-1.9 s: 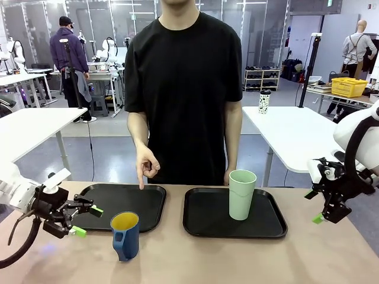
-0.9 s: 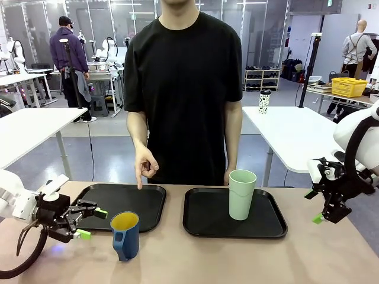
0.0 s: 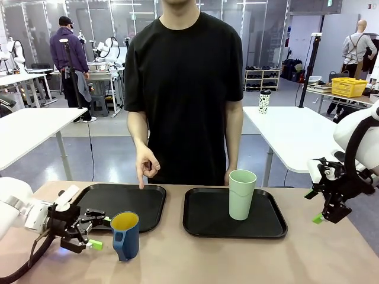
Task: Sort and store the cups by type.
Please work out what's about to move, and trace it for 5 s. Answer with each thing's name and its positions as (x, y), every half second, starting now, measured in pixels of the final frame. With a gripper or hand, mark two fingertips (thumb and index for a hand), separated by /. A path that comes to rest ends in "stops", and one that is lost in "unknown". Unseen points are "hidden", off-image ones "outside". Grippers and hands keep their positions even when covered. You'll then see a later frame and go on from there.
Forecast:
blue mug with yellow interior: (126, 235) (126, 235) (126, 235) (126, 235) (126, 235) (123, 232) (115, 222) (106, 213) (104, 208) (104, 206) (115, 193)
hand on the left: (159, 169)/(142, 188) (159, 169)/(142, 189) (159, 170)/(142, 190) (158, 170)/(141, 190) (158, 169)/(141, 189) (157, 172)/(142, 190) (155, 179)/(144, 194) (153, 186)/(146, 197) stops
robot's left gripper: (102, 247)/(115, 226) (113, 247)/(124, 226) (117, 250)/(128, 228) (125, 249)/(136, 227) (128, 249)/(138, 228) (136, 241)/(142, 230) (133, 244)/(142, 227) (116, 225)/(126, 208) (111, 212)/(121, 196) (111, 213)/(121, 197) (120, 201)/(128, 187)

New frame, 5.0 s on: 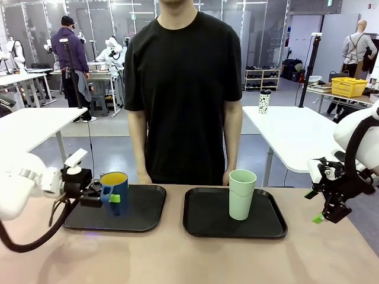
blue mug with yellow interior: (115, 193) (126, 182) (125, 183) (126, 189) (128, 195) (129, 198) (129, 199) (129, 199) (127, 197) stops
robot's left gripper: (120, 201)/(128, 187) (132, 186)/(138, 175) (131, 185)/(137, 175) (132, 192)/(138, 182) (135, 199)/(141, 189) (134, 202)/(141, 191) (131, 205)/(140, 192) (129, 205)/(137, 192) (126, 203)/(133, 190) (119, 202)/(126, 189) (118, 206)/(127, 192)

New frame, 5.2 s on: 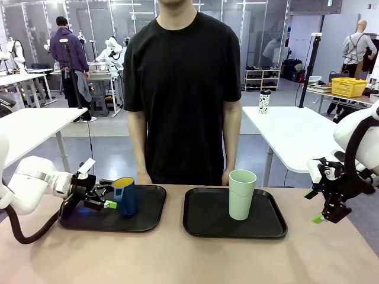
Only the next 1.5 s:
robot's left gripper: (117, 206)/(125, 192) (109, 204)/(116, 189) (93, 201)/(98, 184) (75, 205)/(80, 186)

